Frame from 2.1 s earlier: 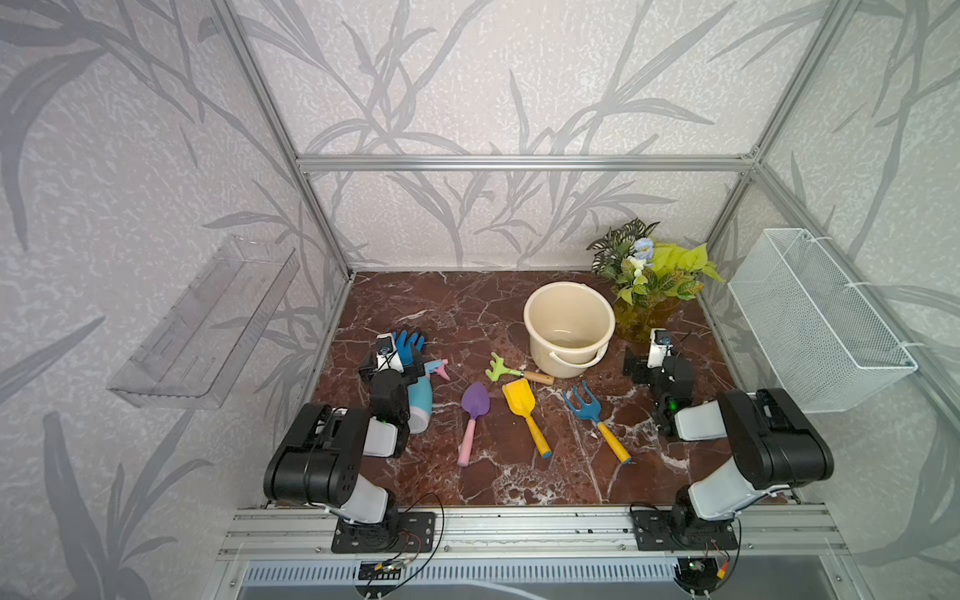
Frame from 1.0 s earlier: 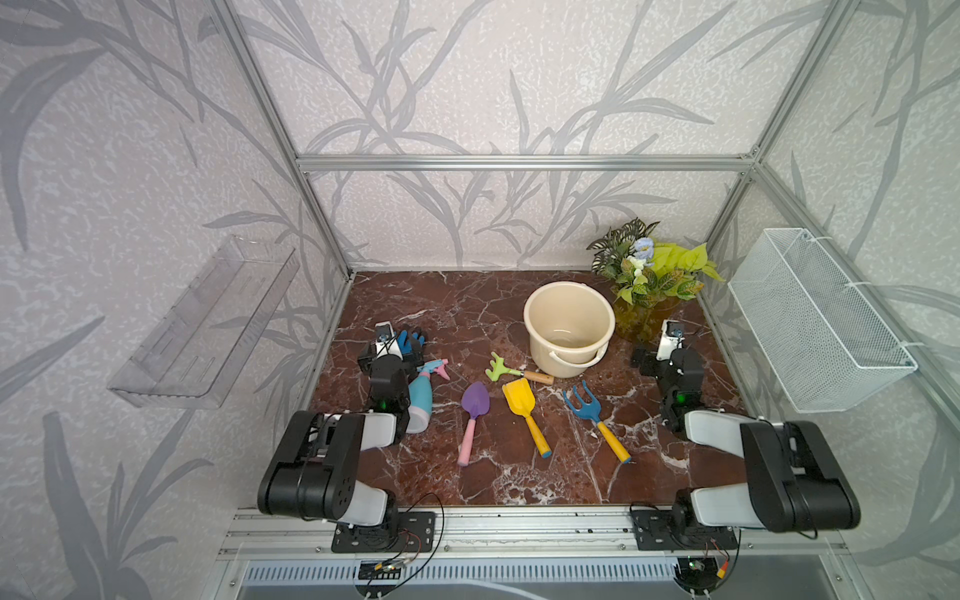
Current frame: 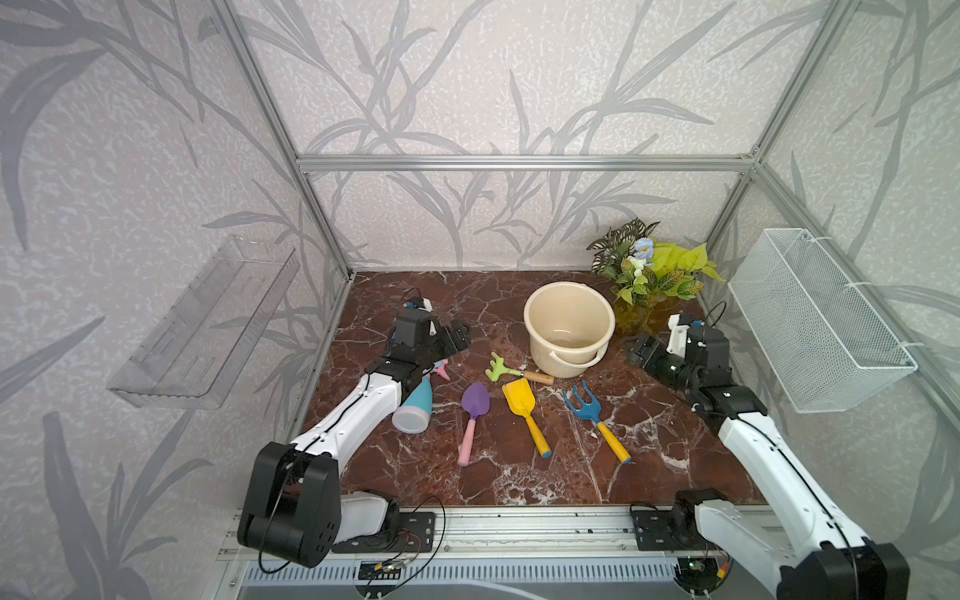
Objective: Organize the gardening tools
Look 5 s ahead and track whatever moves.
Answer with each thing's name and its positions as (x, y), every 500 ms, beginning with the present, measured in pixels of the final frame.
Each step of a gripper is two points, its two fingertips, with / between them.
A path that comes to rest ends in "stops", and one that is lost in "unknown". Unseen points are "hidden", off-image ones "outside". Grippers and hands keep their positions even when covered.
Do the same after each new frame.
blue hand fork with yellow handle: (597, 421) (597, 421) (597, 421) (595, 422) (591, 424) (578, 430) (561, 412) (553, 358) (563, 304) (564, 301) (558, 314)
robot's left gripper: (437, 341)/(467, 327) (463, 371)/(491, 362) (467, 378)/(496, 369) (467, 381)/(497, 371) (468, 380)/(498, 371) (468, 380)/(498, 370) (462, 375)/(492, 365) (454, 370)/(485, 359) stops
robot's right gripper: (621, 340)/(641, 355) (590, 373)/(613, 380) (584, 403)/(605, 407) (589, 425)/(606, 428) (586, 427)/(593, 427) (573, 433)/(579, 432) (557, 419)/(562, 417) (546, 368)/(551, 365) (558, 303)/(564, 301) (558, 308)/(564, 306) (555, 318)/(560, 317)

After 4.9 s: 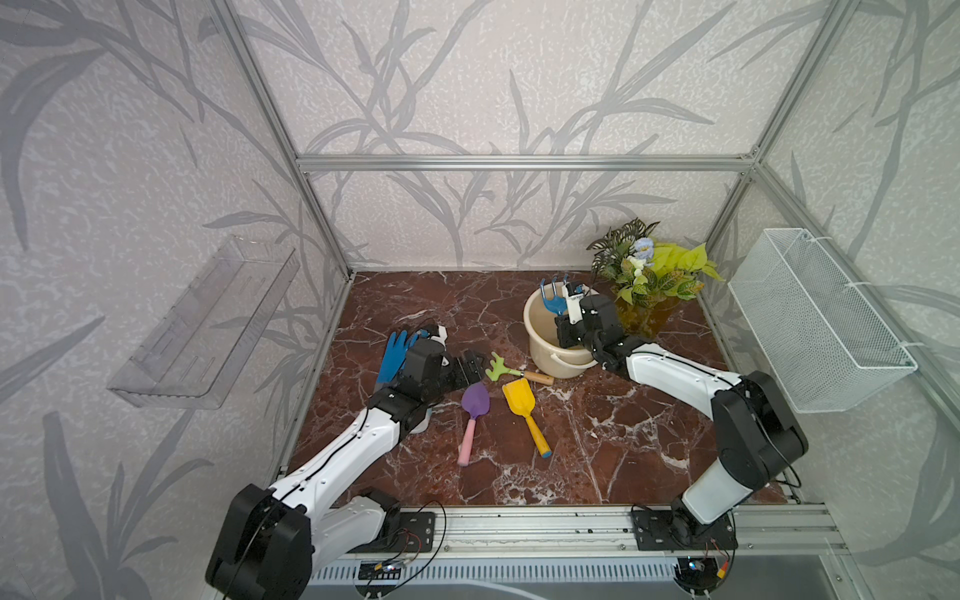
yellow shovel: (526, 414) (526, 414) (526, 414) (526, 414) (526, 414) (526, 414) (526, 414) (526, 414) (525, 415) (525, 409) (528, 388)
robot's left gripper: (455, 369)/(486, 358) (455, 369)/(486, 358) (455, 373)/(485, 362) (454, 385)/(482, 375) (456, 395)/(482, 388) stops
robot's right gripper: (555, 318)/(560, 317) (553, 313)/(563, 311) (556, 303)/(570, 300) (553, 314)/(572, 309) (523, 372)/(542, 364) (518, 418)/(536, 409) (517, 428)/(532, 420) (522, 428)/(531, 423) (524, 427)/(530, 424) (525, 425)/(531, 421) (523, 404)/(528, 400)

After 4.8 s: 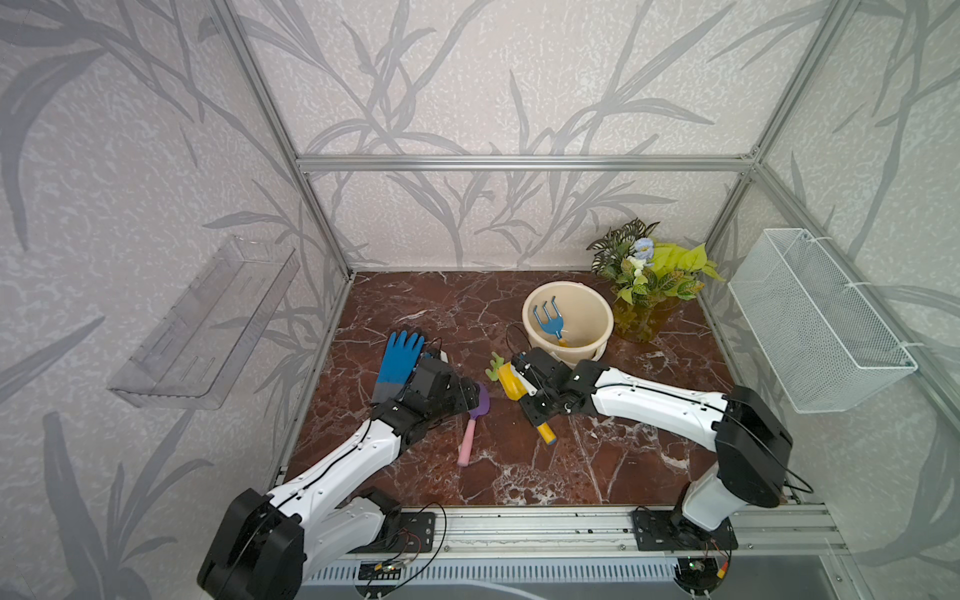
yellow shovel: (525, 400) (533, 363) (566, 300) (569, 291) (567, 296) (564, 308) (562, 318) stops
robot's left gripper: (451, 397)/(478, 388) (452, 392)/(480, 383) (460, 383)/(487, 375) (462, 383)/(488, 375) (462, 384)/(489, 375) (462, 383)/(490, 375) (462, 383)/(490, 375) (456, 390)/(486, 381) (458, 409)/(484, 404) (466, 420)/(490, 420) (465, 423)/(484, 424)
robot's right gripper: (522, 411)/(528, 408) (530, 375)/(535, 371) (557, 306)/(564, 305) (559, 292)/(566, 291) (563, 300)/(569, 299) (561, 310)/(568, 309) (558, 308)/(574, 305) (566, 290)/(586, 288) (564, 320)/(582, 319) (565, 357)/(582, 355) (568, 364)/(585, 363)

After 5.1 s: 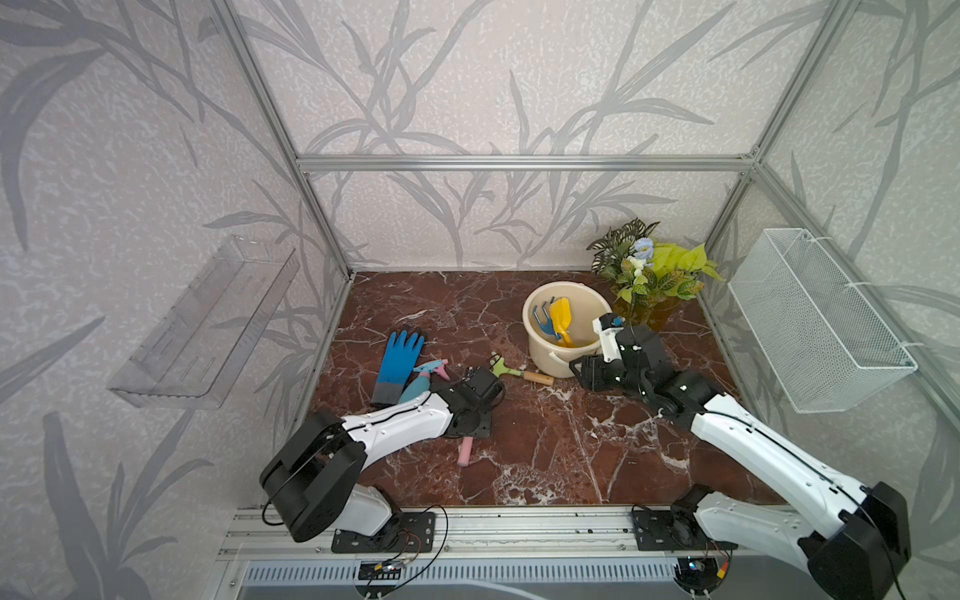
purple trowel with pink handle: (473, 420) (473, 420) (473, 420) (484, 390) (514, 358) (535, 348) (546, 345) (545, 343) (552, 332) (568, 312) (578, 306)
robot's left gripper: (465, 424)/(484, 425) (459, 436)/(477, 437) (466, 443)/(477, 444) (478, 418)/(487, 419) (507, 385)/(516, 387) (534, 377)/(542, 381) (543, 379)/(549, 384) (542, 378)/(549, 382) (525, 376)/(549, 389) (478, 367)/(515, 373) (471, 368)/(509, 372)
robot's right gripper: (568, 364)/(586, 362) (572, 364)/(590, 363) (576, 368)/(594, 367) (578, 367)/(596, 366) (551, 362)/(563, 360) (535, 368)/(541, 364) (535, 362)/(538, 358) (534, 358)/(535, 357) (540, 340)/(542, 338) (565, 281)/(572, 280) (567, 295)/(574, 293)

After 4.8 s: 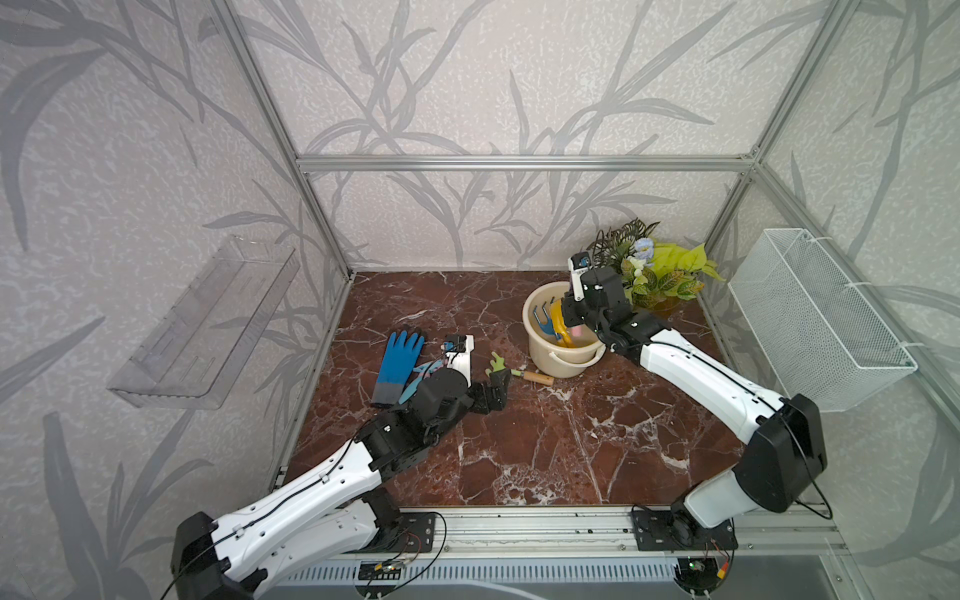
blue hand fork with yellow handle: (552, 324) (552, 324) (552, 324) (552, 324) (552, 324) (552, 324) (552, 324) (552, 324) (553, 314) (555, 304) (555, 304)
yellow shovel: (562, 322) (562, 322) (562, 322) (562, 322) (562, 322) (562, 322) (562, 322) (562, 322) (565, 312) (567, 301) (567, 301)
cream plastic bucket: (567, 328) (567, 328) (567, 328) (567, 328) (567, 328) (567, 328) (567, 328) (567, 328) (569, 317) (571, 306) (571, 306)
robot's left gripper: (472, 368)/(509, 372) (470, 370)/(508, 373) (471, 370)/(508, 373) (468, 370)/(507, 372) (462, 373)/(493, 368) (474, 376)/(496, 372) (479, 372)/(497, 369) (487, 367)/(499, 366) (494, 364)/(497, 364) (486, 360)/(487, 360) (487, 358)/(489, 358)
robot's right gripper: (565, 292)/(572, 291) (571, 299)/(578, 297) (571, 304)/(577, 303) (567, 303)/(583, 299) (585, 303)/(605, 301) (589, 344)/(606, 342) (592, 355)/(609, 354) (592, 358)/(608, 357) (591, 358)/(608, 357) (589, 359)/(606, 358) (567, 360)/(587, 355)

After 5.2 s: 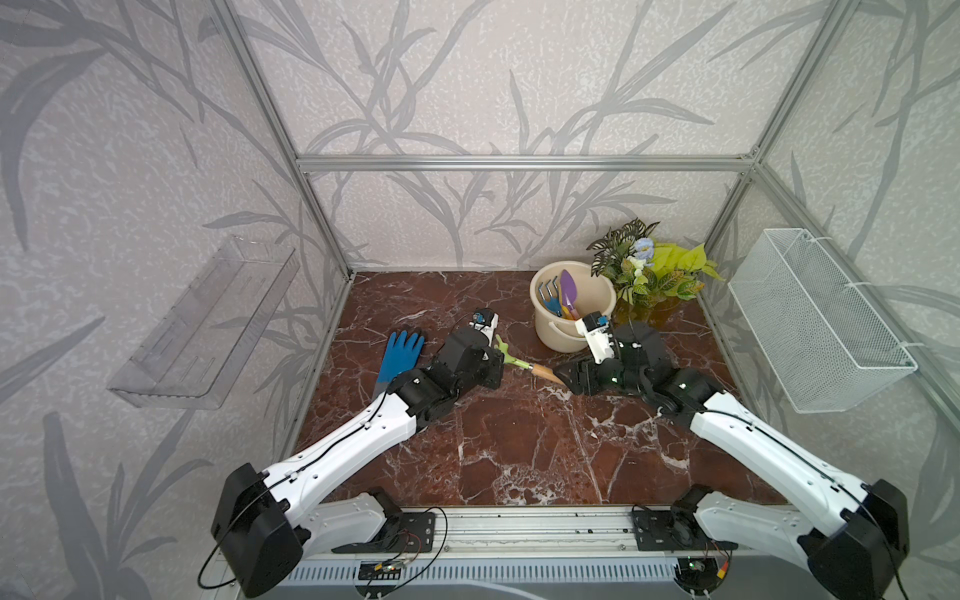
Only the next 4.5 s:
green rake with wooden handle: (525, 363) (554, 371) (556, 374) (559, 378) (560, 378) (561, 379) (565, 337) (563, 287) (571, 281) (573, 288)
robot's left gripper: (497, 353)/(499, 354) (521, 354)/(522, 355) (529, 358)/(531, 359) (529, 358)/(531, 360) (531, 361)/(533, 362) (520, 346)/(546, 362) (482, 337)/(524, 349) (473, 359)/(513, 367) stops
robot's right gripper: (552, 370)/(570, 363) (535, 380)/(548, 369) (534, 384)/(545, 375) (534, 384)/(546, 375) (539, 383)/(544, 378) (542, 377)/(546, 374) (557, 312)/(562, 310) (555, 260)/(560, 259) (570, 264)/(575, 264) (572, 272)/(577, 271)

